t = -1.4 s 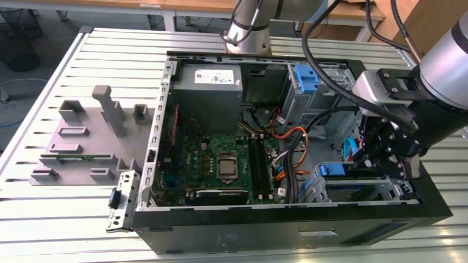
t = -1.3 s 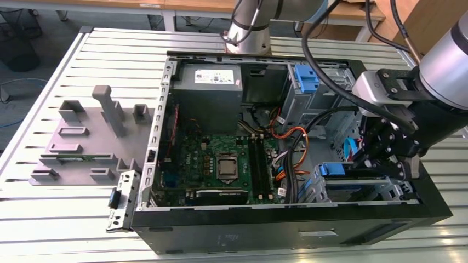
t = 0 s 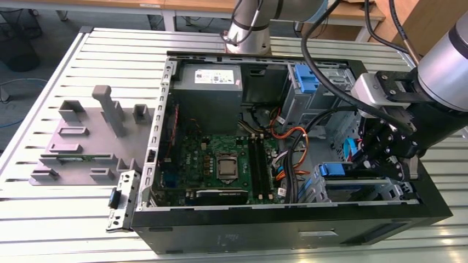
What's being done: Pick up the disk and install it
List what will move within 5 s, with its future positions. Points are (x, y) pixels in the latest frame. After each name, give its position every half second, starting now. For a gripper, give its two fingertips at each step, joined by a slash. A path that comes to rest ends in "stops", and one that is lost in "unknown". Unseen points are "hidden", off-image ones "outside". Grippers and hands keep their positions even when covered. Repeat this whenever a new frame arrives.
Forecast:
black robot gripper: (352, 159)/(354, 166) (351, 158)/(354, 167) (351, 157)/(355, 168) (354, 153)/(358, 164) (357, 152)/(361, 163) (361, 152)/(365, 163) (365, 152)/(369, 163) stops

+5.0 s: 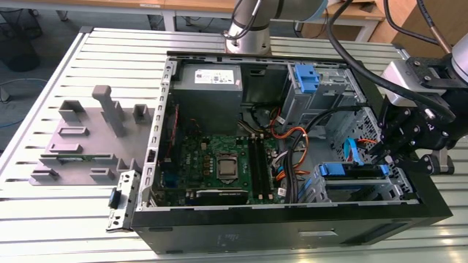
black robot gripper: (369, 151)/(372, 162) (369, 151)/(372, 162) (369, 151)/(373, 162) (370, 149)/(374, 160) (371, 148)/(374, 159) (371, 147)/(374, 158) (369, 144)/(373, 155) (368, 142)/(372, 153) (367, 139)/(371, 150) (366, 137)/(370, 149) (366, 135)/(371, 152)

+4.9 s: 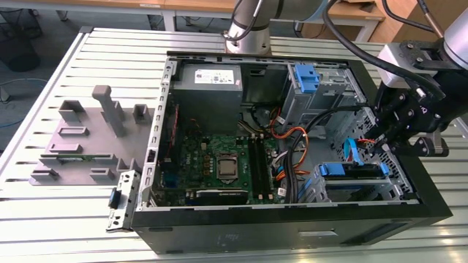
black robot gripper: (366, 135)/(371, 151) (365, 133)/(372, 153) (367, 133)/(374, 154) (369, 134)/(377, 154) (371, 135)/(378, 155) (373, 136)/(380, 156) (374, 137)/(382, 157) (375, 138)/(382, 157) (376, 142)/(378, 152) (375, 143)/(377, 151) (369, 145)/(371, 152)

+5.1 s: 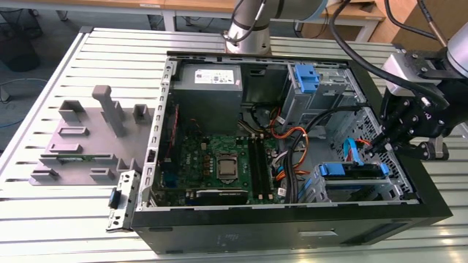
black robot gripper: (367, 145)/(369, 152) (367, 145)/(369, 152) (367, 145)/(369, 152) (368, 146)/(370, 152) (370, 149)/(371, 154) (370, 152)/(372, 158) (371, 156)/(372, 162) (372, 157)/(373, 163) (373, 158)/(374, 164) stops

